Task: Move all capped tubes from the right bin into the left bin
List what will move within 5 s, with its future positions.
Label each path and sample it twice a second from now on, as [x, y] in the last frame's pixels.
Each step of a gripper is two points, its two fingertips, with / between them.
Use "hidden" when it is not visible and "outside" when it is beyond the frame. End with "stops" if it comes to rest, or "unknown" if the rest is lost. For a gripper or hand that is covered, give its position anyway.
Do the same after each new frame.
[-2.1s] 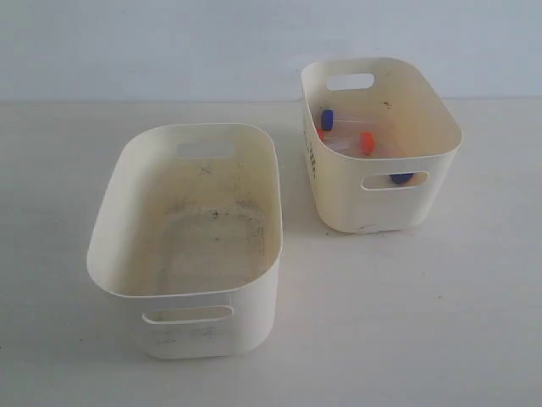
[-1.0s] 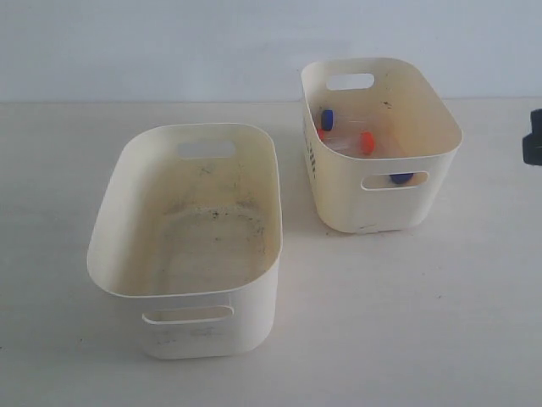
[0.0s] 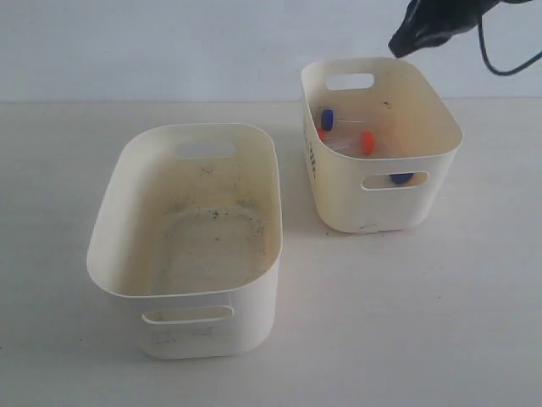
clear tube with blue cap: [351, 122] [351, 122] [351, 122] [351, 122] [351, 122] hidden hidden [351, 71] [338, 34] [276, 123] [213, 213]
clear tube with orange cap: [348, 145] [348, 145] [348, 145] [348, 146] [348, 149] [353, 161] [360, 176] hidden hidden hidden hidden
robot's right gripper: [390, 43]/[396, 39] [354, 108]/[361, 78] [361, 128]/[363, 92] [353, 128]/[356, 93] [350, 141]/[352, 106] [349, 136]/[353, 101] [350, 134]/[352, 115] [362, 65]/[367, 43] [304, 9]/[322, 6] [158, 113]/[187, 119] [100, 152]/[188, 154]

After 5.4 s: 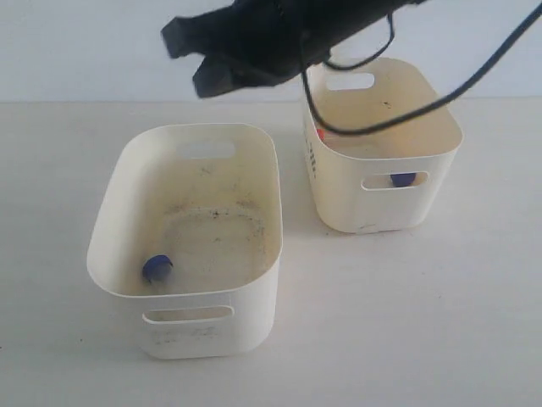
robot's right gripper: [201, 79]/[203, 79] [417, 11]/[418, 11] [374, 94]/[385, 90] [351, 128]/[392, 116] [343, 144]/[406, 122] [352, 165]/[407, 145] [362, 165]/[412, 149] [365, 164]/[416, 149] [373, 179]/[422, 162] [391, 177]/[413, 169] [401, 173]/[401, 173]

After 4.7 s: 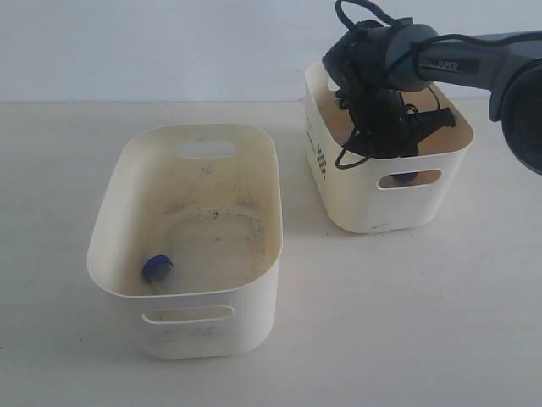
clear tube with blue cap: [398, 165] [398, 165] [398, 165] [398, 165] [398, 165] hidden hidden hidden [395, 150] hidden hidden
cream bin with checkered logo: [385, 147] [385, 147] [385, 147] [386, 147] [386, 147] [393, 147] [398, 147] [394, 147] [393, 146] [396, 146] [400, 146]
robot's right gripper: [397, 175]/[408, 171] [399, 170]/[399, 170] [386, 158]/[404, 149] [377, 163]/[414, 145] [380, 175]/[416, 157] [380, 172]/[417, 155] [382, 177]/[415, 165] [390, 176]/[390, 176] [376, 157]/[408, 134] [378, 170]/[408, 146] [392, 168]/[409, 152]

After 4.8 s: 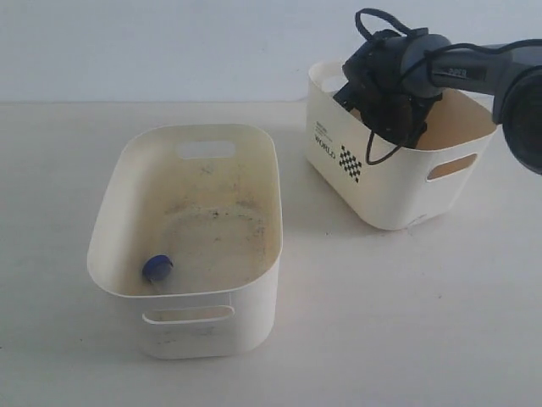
clear tube with blue cap: hidden hidden [412, 105] [373, 42] [239, 165] [222, 249] [241, 231] stops
robot's right gripper: [390, 167]/[408, 151] [399, 172]/[418, 157] [400, 112]/[426, 99] [346, 39]/[380, 40] [227, 180]/[267, 178] [176, 222]/[226, 214] [294, 36]/[326, 38] [373, 79]/[397, 79] [361, 109]/[382, 108] [351, 150]/[375, 141] [356, 144]/[358, 144]

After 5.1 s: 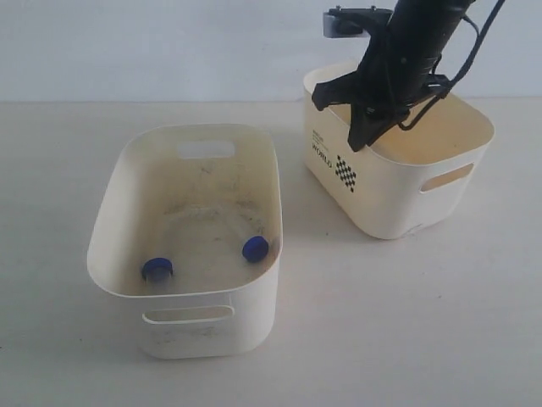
cream bin with checkered logo: [395, 148] [388, 147] [383, 147] [381, 147] stops
robot's right gripper: [354, 144]/[355, 144] [327, 127]/[329, 128] [315, 120]/[328, 123] [300, 120]/[344, 122] [364, 69]/[379, 47] [372, 115]/[372, 92] [356, 142]/[351, 120] [340, 150]/[335, 128] [335, 153]/[328, 120] [334, 151]/[330, 132] [335, 148]/[331, 130]

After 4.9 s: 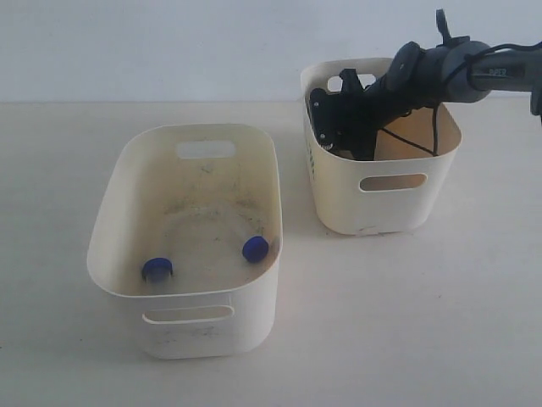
clear tube with orange cap: hidden [343, 111] [368, 92] [288, 47] [192, 146] [213, 161] [183, 237] [177, 252] stops
robot's right gripper: [335, 149]/[331, 130] [333, 119]/[332, 99] [353, 98]/[356, 78] [259, 31]/[277, 32] [166, 134]/[191, 132] [177, 142]/[217, 139] [196, 125]/[224, 122] [356, 27]/[356, 27] [380, 84]/[380, 84] [381, 102]/[381, 102] [390, 86]/[390, 86]

